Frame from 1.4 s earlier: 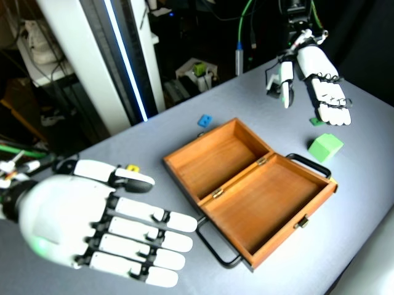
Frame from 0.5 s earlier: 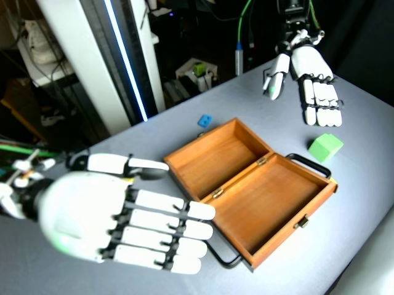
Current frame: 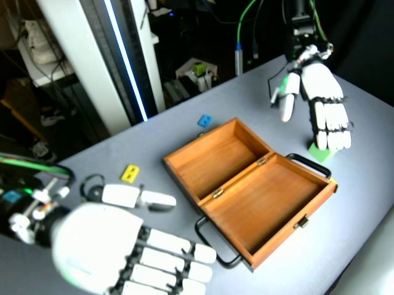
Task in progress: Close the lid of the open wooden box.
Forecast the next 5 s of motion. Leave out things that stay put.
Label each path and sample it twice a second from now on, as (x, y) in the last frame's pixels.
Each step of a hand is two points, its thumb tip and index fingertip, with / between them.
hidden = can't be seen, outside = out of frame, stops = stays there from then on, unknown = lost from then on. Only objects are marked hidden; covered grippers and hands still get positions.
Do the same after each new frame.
left robot hand: (175, 202)/(215, 256) (179, 209)/(217, 260) (183, 216)/(219, 265) (184, 219)/(219, 266) (184, 219)/(219, 264) (185, 218)/(220, 262) (187, 219)/(223, 262) (187, 222)/(222, 265) (185, 226)/(218, 268) (184, 226)/(218, 267) (187, 217)/(223, 257)
right robot hand: (285, 120)/(322, 149) (290, 130)/(327, 159) (295, 139)/(333, 169) (298, 144)/(335, 173) (299, 145)/(334, 174) (297, 144)/(332, 172) (294, 141)/(329, 168) (298, 137)/(329, 163) (293, 136)/(326, 162) (288, 136)/(320, 163) (286, 135)/(318, 163)

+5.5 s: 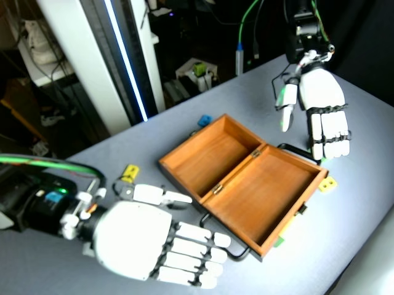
wooden box with hinged lid: (242, 185) (242, 185) (242, 185) (242, 185) (242, 185) (242, 184) (241, 181) (237, 168) (230, 157) (228, 151) (227, 146)
left robot hand: (191, 200)/(230, 242) (185, 217)/(223, 265) (183, 230)/(215, 276) (188, 231)/(220, 274) (192, 229)/(225, 271) (196, 223)/(230, 266) (198, 215)/(233, 258) (193, 198)/(230, 240) (185, 179)/(226, 221) (182, 168)/(225, 209) (178, 163)/(222, 200)
right robot hand: (284, 131)/(318, 159) (294, 128)/(326, 153) (288, 137)/(320, 163) (288, 140)/(322, 166) (288, 141)/(324, 167) (286, 139)/(325, 165) (285, 136)/(325, 161) (283, 129)/(321, 154) (277, 119)/(311, 145) (270, 107)/(306, 136) (265, 99)/(300, 130)

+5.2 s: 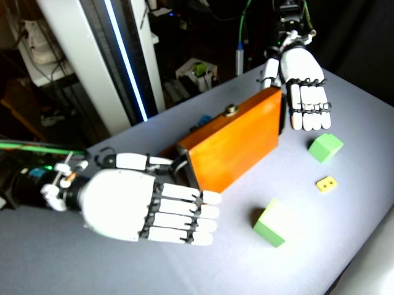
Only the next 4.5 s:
wooden box with hinged lid: (226, 144) (222, 141) (220, 142) (218, 143) (217, 144) (214, 146) (213, 151) (212, 155) stops
left robot hand: (176, 163)/(221, 198) (174, 163)/(213, 195) (169, 162)/(207, 193) (167, 162)/(204, 192) (162, 160)/(202, 189) (155, 158)/(200, 188) (153, 161)/(198, 192) (152, 162)/(193, 197) (144, 158)/(182, 202) (143, 159)/(177, 200)
right robot hand: (264, 96)/(297, 129) (264, 94)/(292, 130) (261, 99)/(287, 133) (257, 103)/(283, 136) (256, 104)/(282, 136) (251, 104)/(281, 134) (245, 104)/(282, 129) (248, 106)/(287, 125) (258, 99)/(303, 115) (275, 86)/(319, 101)

